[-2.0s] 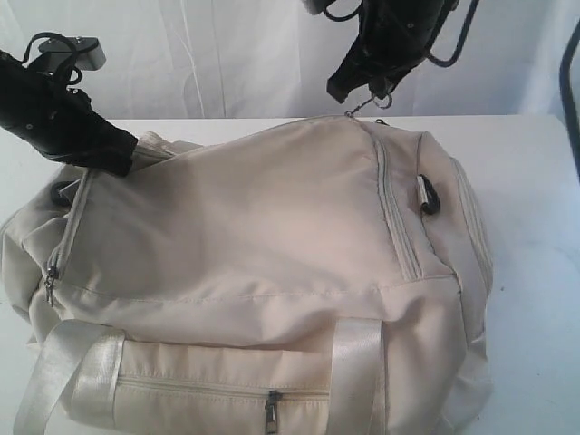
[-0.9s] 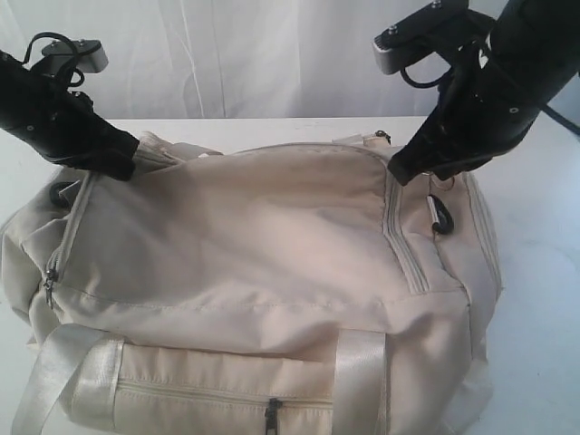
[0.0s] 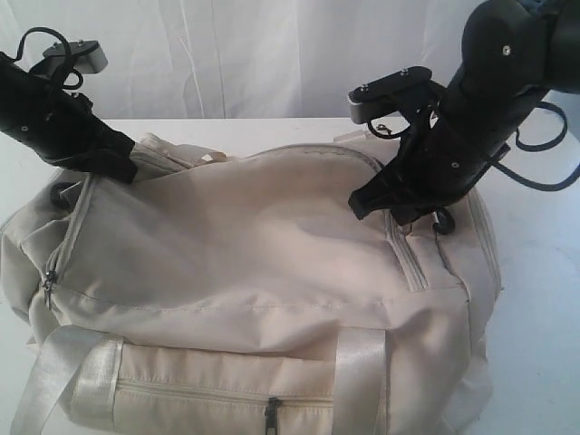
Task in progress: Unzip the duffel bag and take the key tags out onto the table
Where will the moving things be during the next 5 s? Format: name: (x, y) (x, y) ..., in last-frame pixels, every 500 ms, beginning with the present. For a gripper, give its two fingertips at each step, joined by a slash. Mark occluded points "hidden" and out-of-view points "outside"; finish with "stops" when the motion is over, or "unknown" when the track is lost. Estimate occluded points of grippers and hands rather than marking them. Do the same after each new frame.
beige duffel bag: (251, 288) (252, 289) (252, 289) (251, 290) (251, 290) (253, 291) (254, 293) (254, 286) (284, 257) (281, 259) (280, 261)
robot's left gripper: (131, 177)/(136, 177) (132, 177)/(137, 177) (133, 178)/(138, 178) (135, 178)/(140, 178) (142, 145)/(146, 145) (135, 146)/(140, 146) (142, 162)/(146, 163) (146, 161)/(150, 161) (185, 122)/(189, 121) (184, 122)/(193, 121) (156, 78)/(183, 79)
robot's right gripper: (396, 220)/(397, 220) (410, 258)/(411, 258) (441, 270)/(442, 269) (480, 416)/(482, 415) (420, 370)/(483, 340) (424, 228)/(495, 202) (379, 193)/(440, 175) (401, 180)/(403, 179) (432, 123)/(434, 123) (422, 132)/(461, 122) (360, 99)/(408, 68)

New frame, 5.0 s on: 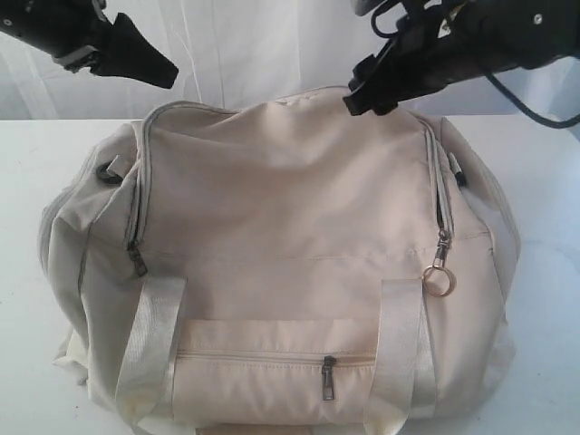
beige duffel bag: (280, 261) (280, 261) (280, 266) (279, 272) stops
robot's left gripper: (153, 78)/(180, 79) (134, 107)/(161, 109) (130, 100)/(149, 100) (102, 176)/(104, 176) (100, 274)/(103, 276) (97, 266)/(100, 268) (97, 264)/(100, 266) (97, 264)/(100, 266) (97, 264)/(100, 266) (97, 263)/(100, 265) (99, 255)/(101, 257)
robot's right gripper: (356, 96)/(403, 65) (348, 115)/(351, 112) (321, 98)/(322, 96) (341, 422)/(342, 419) outside/(405, 388) (301, 239)/(301, 239) (122, 414)/(122, 414) (248, 361)/(248, 361) outside outside outside

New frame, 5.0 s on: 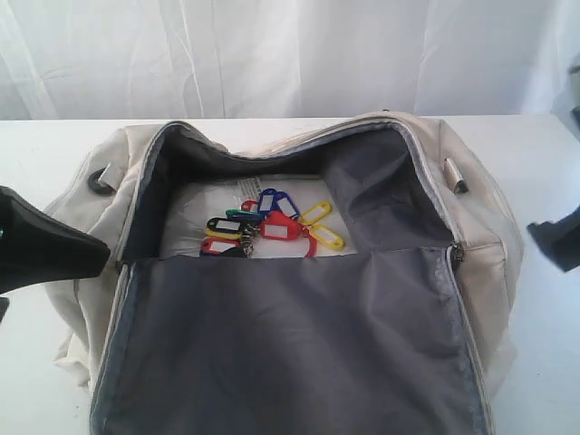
ring of colourful key tags: (271, 227) (271, 227) (271, 227) (271, 228) (271, 229) (270, 232) (265, 229) (294, 217) (291, 201) (239, 174) (118, 92)
robot's left gripper: (99, 256)/(101, 258) (98, 244)/(101, 245) (204, 161)/(206, 162) (282, 230)/(284, 232) (266, 229)/(305, 270) (266, 251)/(298, 287) (275, 253)/(287, 267) (290, 166)/(304, 179) (284, 131)/(298, 145) (222, 92)/(237, 109) outside/(95, 16)

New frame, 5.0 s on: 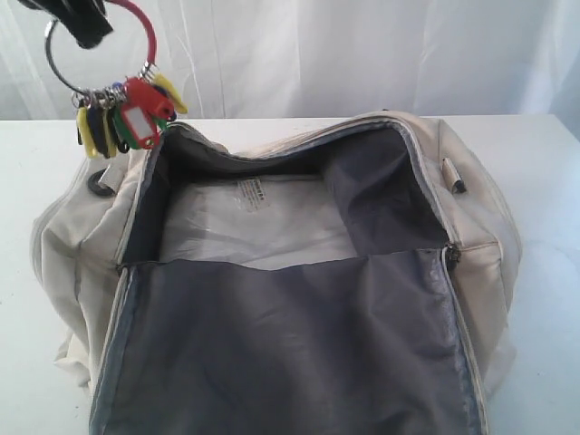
beige duffel bag: (278, 276) (278, 276) (278, 276) (278, 276) (324, 280) (340, 280) stops
ring of colourful key tags: (118, 92) (2, 65) (2, 233) (2, 285) (104, 259) (119, 263) (84, 283) (82, 293) (91, 300) stops
robot's left gripper: outside/(95, 16) outside outside outside (157, 230)/(173, 242) (125, 220)/(141, 235) (48, 221)/(67, 235) (100, 243)/(119, 253) (66, 239)/(114, 264) outside/(49, 219) outside

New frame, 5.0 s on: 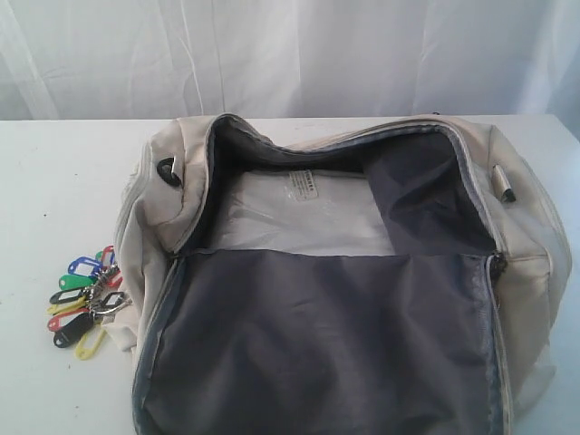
robot's right gripper: outside outside outside outside outside outside outside outside (542, 379)/(542, 379) outside outside

